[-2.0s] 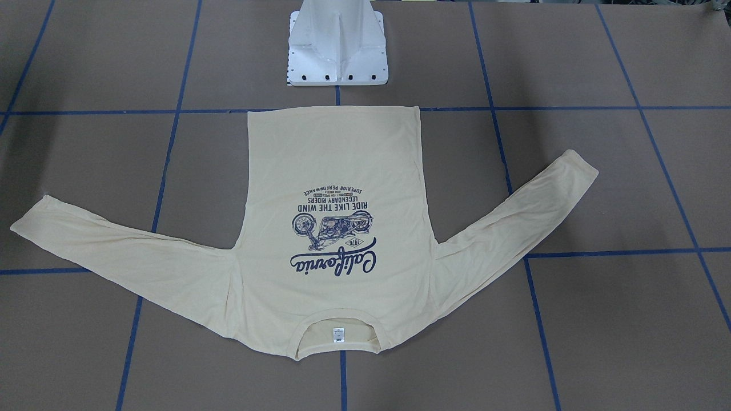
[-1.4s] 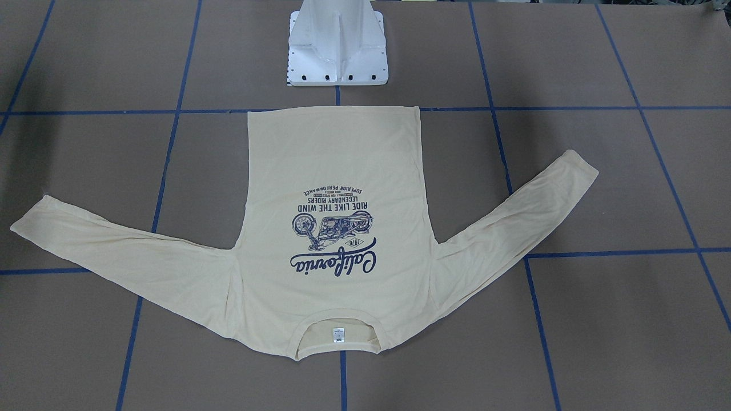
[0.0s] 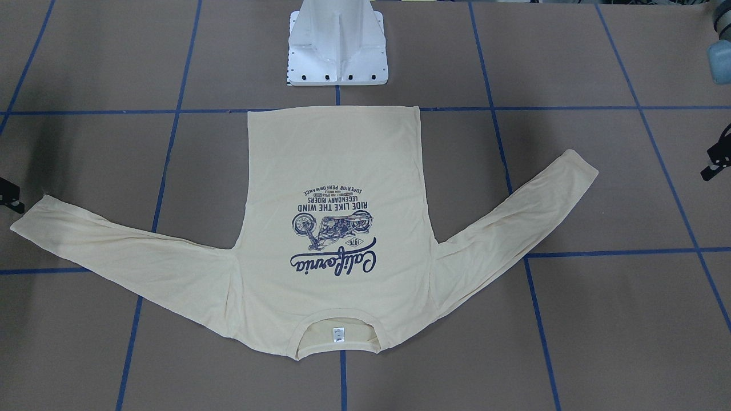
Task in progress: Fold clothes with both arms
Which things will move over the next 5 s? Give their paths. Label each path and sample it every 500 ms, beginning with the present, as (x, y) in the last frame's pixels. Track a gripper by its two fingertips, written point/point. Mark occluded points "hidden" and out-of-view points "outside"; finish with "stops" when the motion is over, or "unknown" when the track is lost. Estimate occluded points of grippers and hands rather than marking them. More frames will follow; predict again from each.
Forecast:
robot's right gripper: (27, 214)/outside (38, 216)/outside (37, 210)/outside (43, 210)/(1, 223) (46, 212)/(7, 224) (44, 212)/(9, 223) (40, 219)/(19, 225) (33, 221)/(17, 227) (26, 225)/(16, 228) (27, 225)/(7, 231) (27, 226)/(5, 233)

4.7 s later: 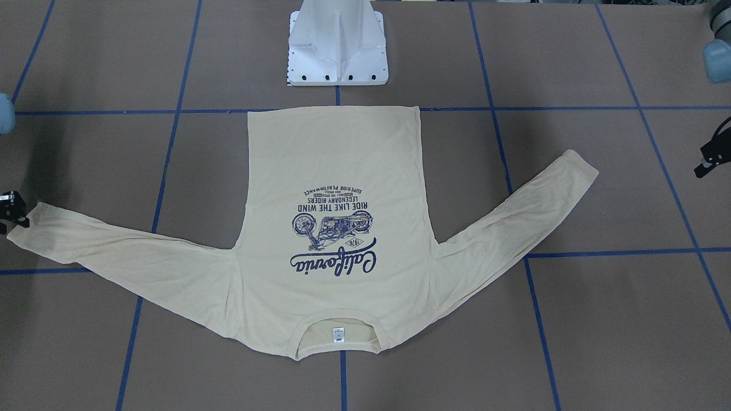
cream long-sleeve printed shirt: (328, 236) (328, 236) (328, 236) (328, 236) (330, 236) (335, 237) (340, 237) (345, 237) (351, 237) (356, 236) (357, 236)
robot's right gripper: (27, 226)/(5, 232) (29, 226)/(6, 232) (29, 225)/(7, 232) (20, 229)/(19, 230) (19, 228)/(19, 228) (36, 212)/(35, 212) (146, 218)/(145, 218) (236, 235)/(235, 235) (337, 229)/(336, 229) (374, 240)/(373, 240) (393, 242)/(392, 242)

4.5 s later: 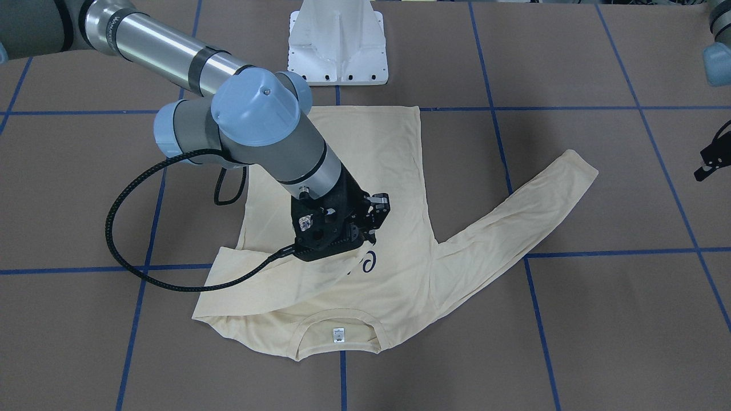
robot's left gripper: outside/(698, 179) outside/(699, 180) outside/(699, 182) outside/(699, 184) outside/(699, 188) (707, 203)/(667, 199) (637, 184)/(604, 185) (600, 171)/(570, 176) (606, 166)/(576, 172) (599, 166)/(572, 171) (595, 168)/(574, 172)
robot's right gripper: (371, 238)/(371, 238) (393, 242)/(392, 243) (389, 246)/(388, 247) (393, 248)/(391, 248) (429, 240)/(389, 241) (391, 224)/(344, 221) (280, 203)/(231, 203) (227, 191)/(177, 192) stops

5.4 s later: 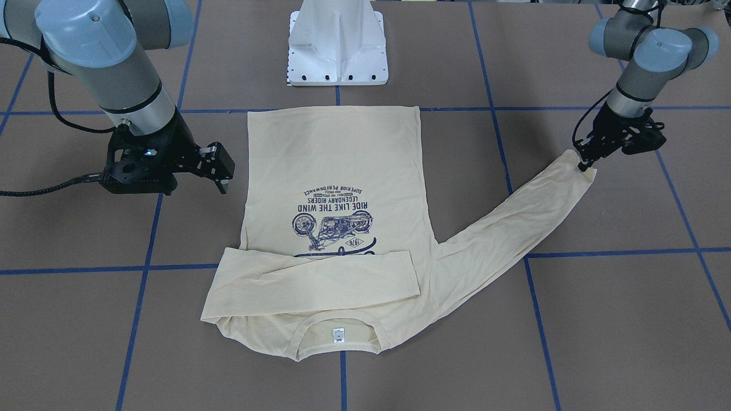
cream long-sleeve printed shirt: (358, 236) (356, 236) (351, 237) (344, 238) (339, 238) (337, 238) stops
robot's left gripper: (586, 170)/(579, 171) (574, 165)/(574, 165) (547, 164)/(546, 164) (496, 206)/(496, 206) (392, 192)/(391, 192) (287, 208)/(287, 208) (290, 246)/(290, 246) (259, 212)/(258, 212) (241, 190)/(240, 190) (250, 211)/(250, 210) (262, 232)/(262, 232)
robot's right gripper: (224, 190)/(173, 192) (220, 190)/(169, 192) (191, 182)/(141, 184) (159, 180)/(109, 183) (139, 179)/(87, 183) (136, 178)/(85, 182) (138, 179)/(87, 183) stops

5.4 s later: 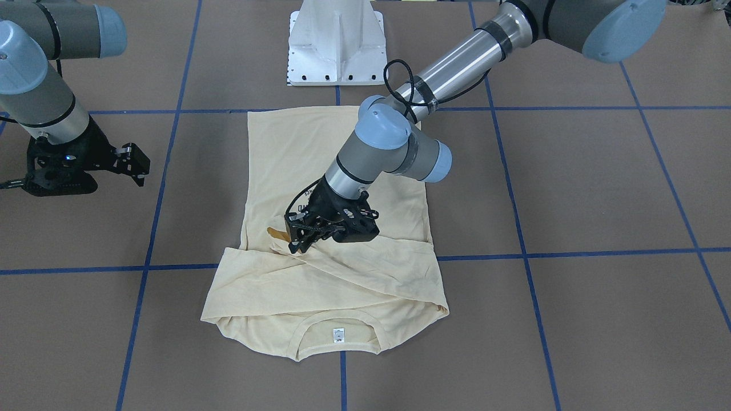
robot's left gripper: (292, 247)/(291, 247) (336, 239)/(305, 240) (381, 202)/(346, 201) (423, 166)/(388, 164) (421, 149)/(387, 146) (420, 144)/(387, 141) stops
robot's right gripper: (141, 183)/(90, 186) (143, 184)/(93, 187) (193, 174)/(147, 177) (267, 143)/(228, 145) (284, 126)/(248, 126) (274, 125)/(239, 124) (277, 118)/(244, 118) (270, 120)/(246, 119) (264, 121)/(247, 120) (256, 120)/(254, 120) (257, 119)/(256, 119)

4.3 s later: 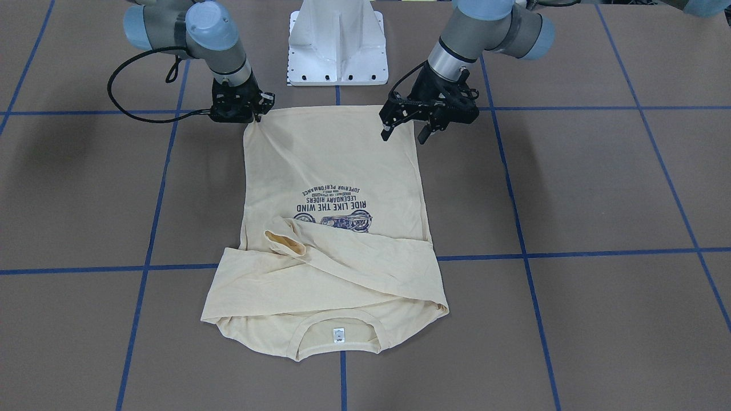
robot's left gripper: (419, 143)/(385, 139) (419, 143)/(386, 139) (419, 131)/(386, 130) (427, 115)/(395, 119) (425, 110)/(396, 113) (416, 101)/(392, 103) (416, 103)/(393, 106) (418, 107)/(395, 110) (419, 109)/(396, 111) (417, 110)/(398, 112) (407, 109)/(403, 110)

